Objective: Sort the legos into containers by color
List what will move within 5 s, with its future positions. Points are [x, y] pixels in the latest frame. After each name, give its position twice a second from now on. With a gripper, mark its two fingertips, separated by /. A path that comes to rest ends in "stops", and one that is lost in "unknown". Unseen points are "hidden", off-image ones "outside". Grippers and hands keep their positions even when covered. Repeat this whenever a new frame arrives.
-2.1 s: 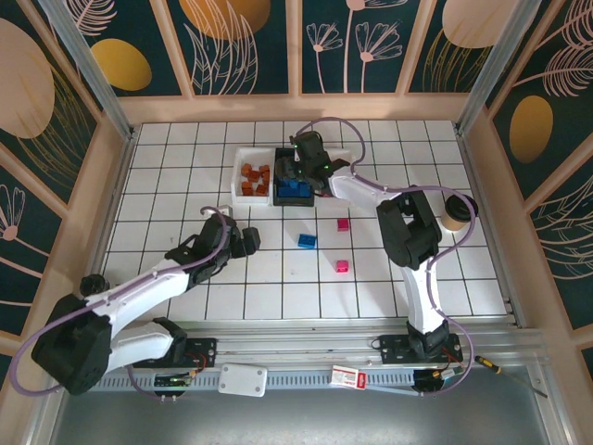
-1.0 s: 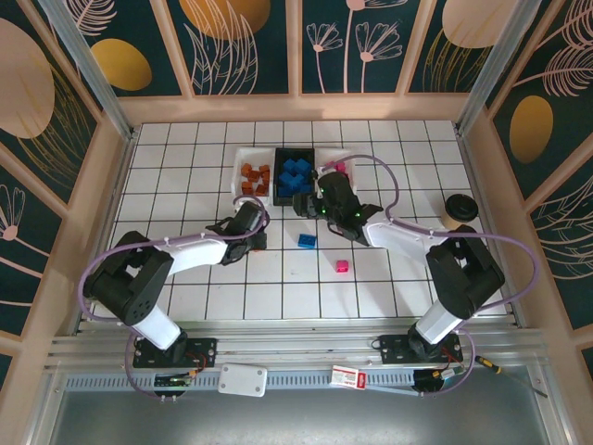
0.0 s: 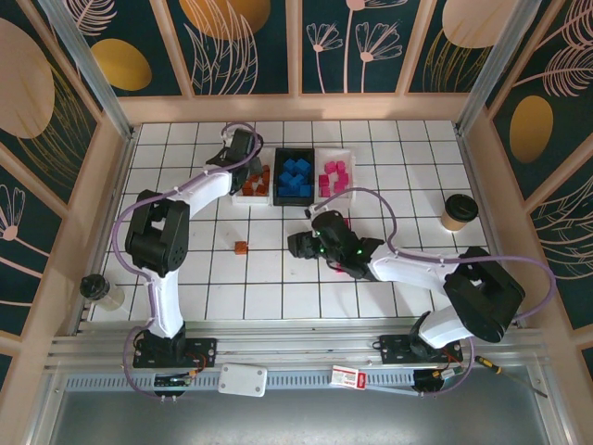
orange lego brick: [241, 248] [241, 248] hidden hidden hidden hidden [253, 180] stops
robot's left gripper: [241, 162]/[247, 161] [218, 156]/[247, 144] [204, 194]/[232, 182] [199, 196]/[227, 183] [196, 212]/[225, 198] [199, 225]/[227, 211] [214, 228]/[241, 217] [275, 239]/[304, 239] [295, 239]/[318, 243] [297, 232]/[311, 235] [291, 167]/[304, 165]
robot's right gripper: [292, 239]/[310, 234] [259, 252]/[278, 242] [233, 254]/[252, 243] [238, 246]/[247, 240] [257, 219]/[266, 215] [239, 160]/[248, 158] [242, 157]/[262, 154] [306, 188]/[328, 187] [339, 203]/[361, 205] [343, 210]/[364, 212] [345, 220]/[366, 223]

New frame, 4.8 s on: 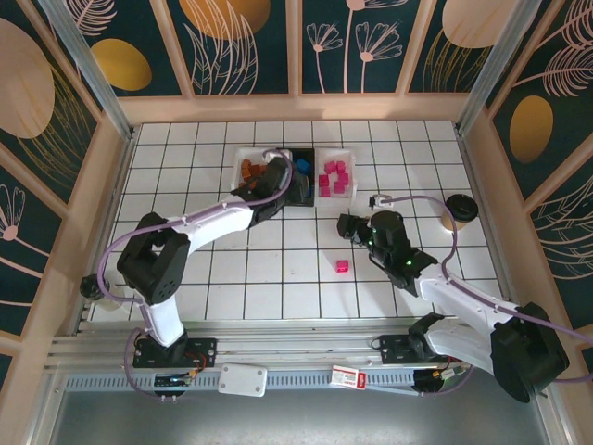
pink lego brick: hidden [343, 224] [343, 224] hidden hidden hidden hidden [334, 191] stops
robot's left gripper: [287, 184]/[300, 183] [290, 165]/[306, 162] [275, 160]/[306, 156] [263, 204]/[292, 201] [249, 235]/[278, 230] [249, 234]/[277, 230] [238, 227]/[267, 222] [226, 225]/[256, 218] [222, 229]/[252, 222] stops
robot's right gripper: [344, 216]/[365, 219] [347, 227]/[368, 230] [345, 233]/[366, 236] [334, 221]/[355, 224] [340, 221]/[349, 222] [331, 189]/[340, 190] [326, 166]/[341, 168] [333, 184]/[354, 186] [333, 262]/[354, 263] [335, 262]/[344, 261] [327, 186]/[336, 187]

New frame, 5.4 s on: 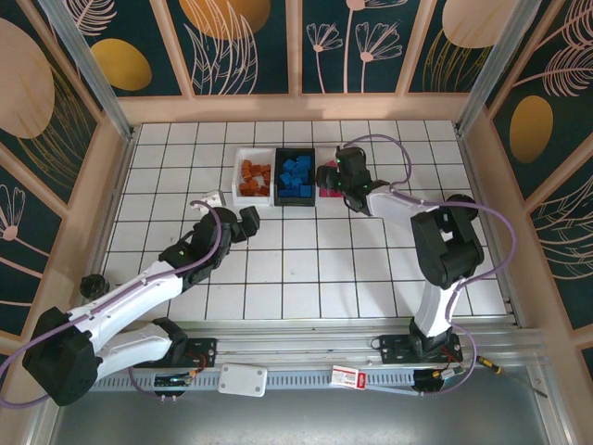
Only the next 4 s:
robot's left gripper: [218, 220]/[249, 211] [201, 195]/[233, 183] [173, 184]/[205, 172] [152, 192]/[184, 182] [154, 208]/[187, 200] stops
robot's right gripper: [323, 173]/[344, 175] [347, 187]/[370, 189] [364, 193]/[395, 200] [370, 191]/[402, 199] [372, 196]/[405, 202] [396, 197]/[430, 205] [411, 207]/[443, 216] [408, 199]/[439, 207] [408, 199]/[439, 207]

